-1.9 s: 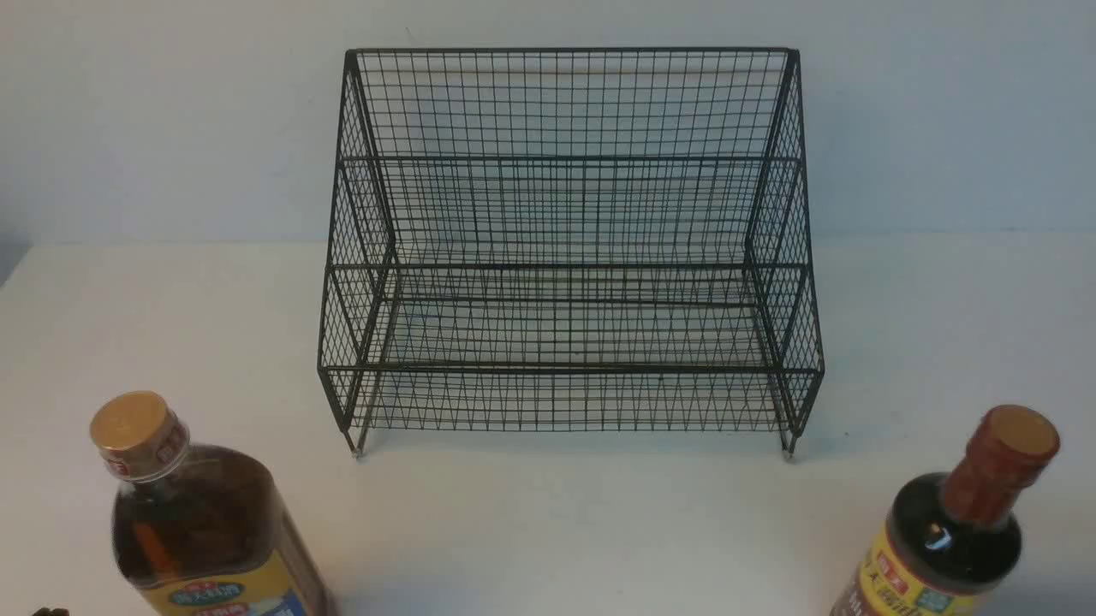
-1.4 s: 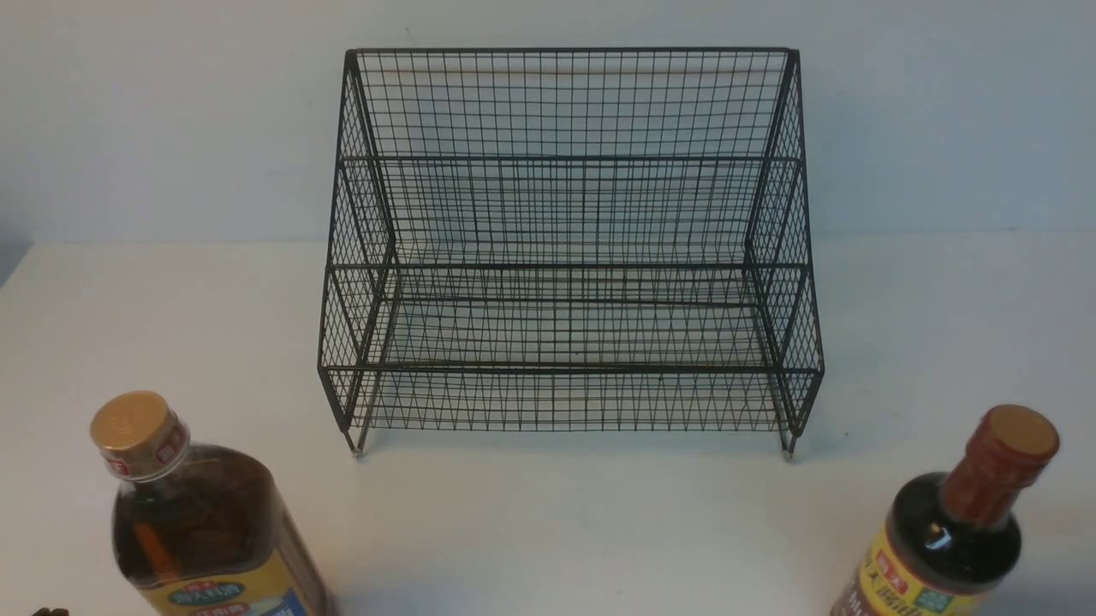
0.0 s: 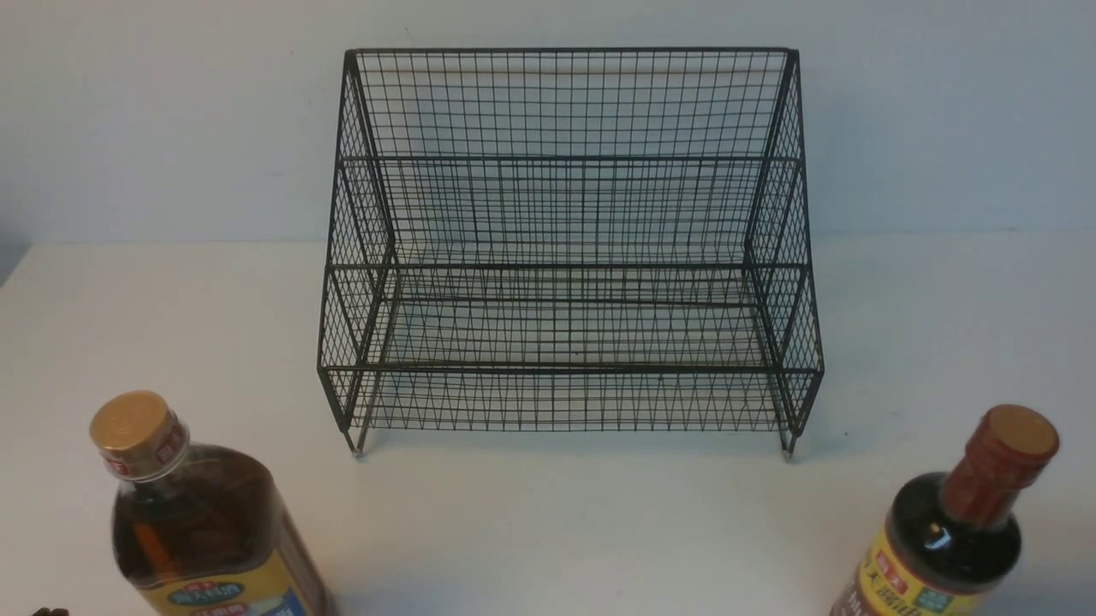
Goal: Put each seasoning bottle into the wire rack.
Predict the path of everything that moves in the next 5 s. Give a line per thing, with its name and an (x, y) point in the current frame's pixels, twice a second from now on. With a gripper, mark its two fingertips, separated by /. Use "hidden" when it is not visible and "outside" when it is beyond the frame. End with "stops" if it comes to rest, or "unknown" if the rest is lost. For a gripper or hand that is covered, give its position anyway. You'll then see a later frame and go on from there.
dark soy sauce bottle: (937, 551) (937, 551) (937, 551) (937, 551) (941, 548) (961, 462) (992, 318) (863, 159) (791, 137) (759, 205) (754, 221)
robot's right gripper: outside outside outside (997, 489)/(1089, 445) (931, 461)/(999, 428) (972, 468)/(1004, 444) (1063, 118)/outside outside outside (756, 78)/(784, 69) (754, 109)/(781, 101)

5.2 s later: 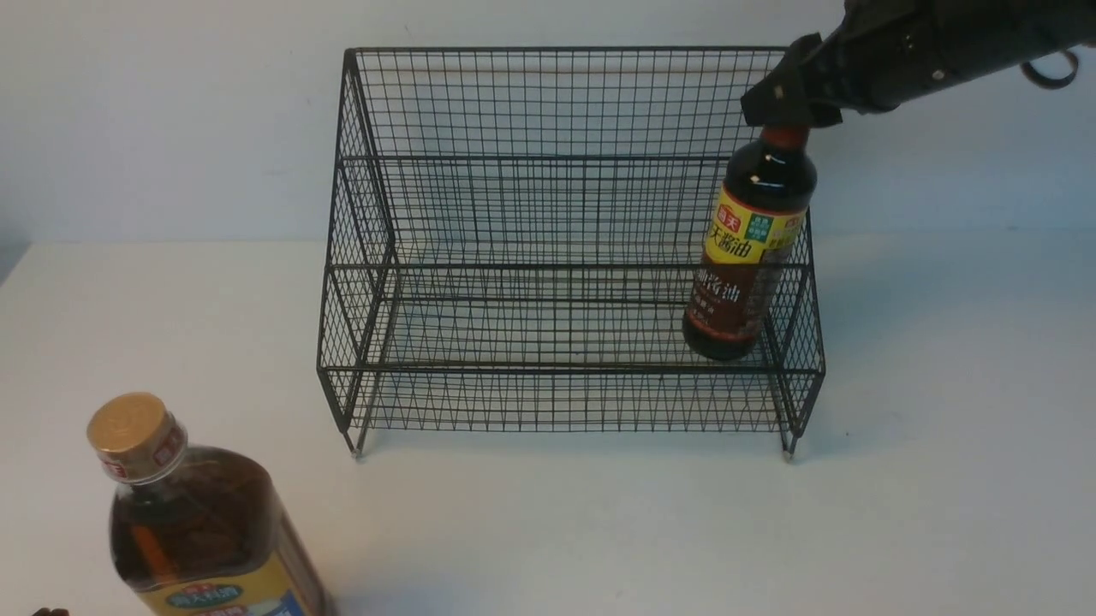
dark soy sauce bottle: (752, 228) (729, 224) (721, 222) stops
robot's left gripper: outside outside outside outside outside outside outside outside (108, 608)/(108, 608) outside (46, 421)/(125, 426)
robot's right gripper: (744, 110)/(771, 101) (714, 88)/(763, 71) outside outside outside outside outside outside stops

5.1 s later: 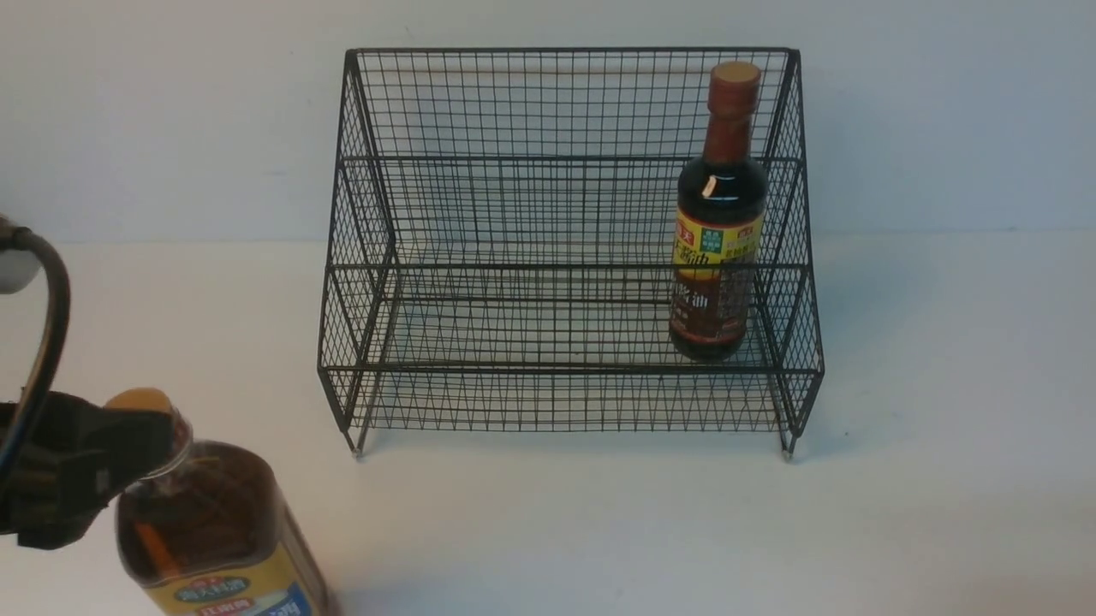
amber cooking wine bottle: (214, 546) (214, 547) (192, 568) (159, 557) (252, 328) (357, 137) (374, 82) (373, 113) (375, 162) (381, 197) (387, 203)
robot's left gripper: (45, 418)/(145, 422) (92, 411)/(195, 410) (131, 413)/(187, 415) (58, 375)/(122, 384) (124, 82)/(182, 83) outside outside outside outside (317, 54)/(354, 54) (325, 46)/(362, 44)

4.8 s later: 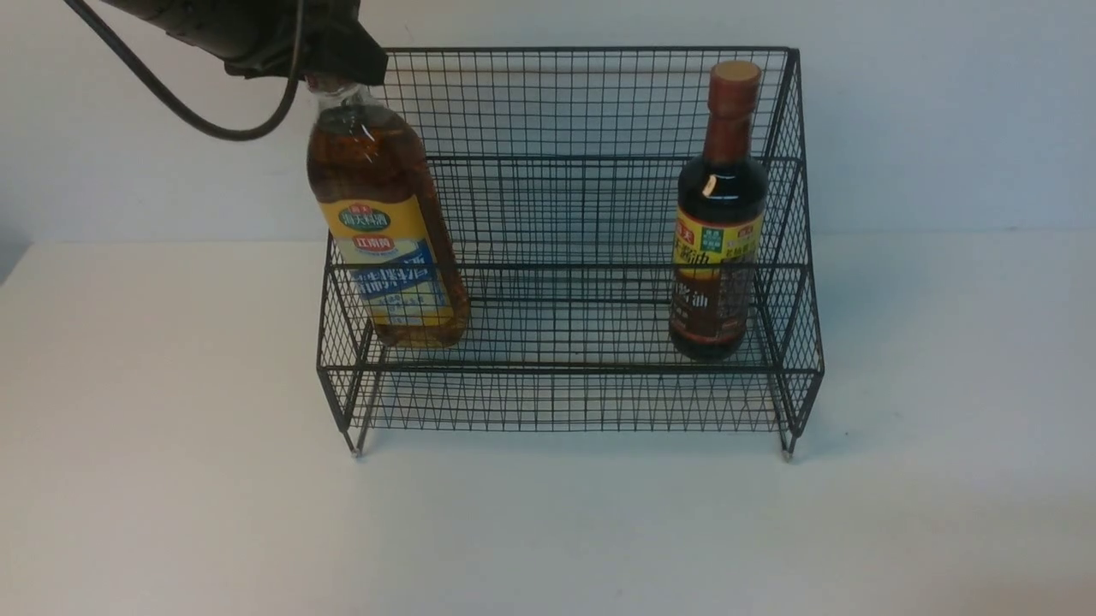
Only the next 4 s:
amber cooking wine bottle: (387, 204) (392, 203) (414, 209) stops
robot's left gripper: (323, 50)/(360, 49) (333, 42)/(372, 39) outside outside outside (75, 605)/(76, 606) (59, 579)/(61, 579) outside outside

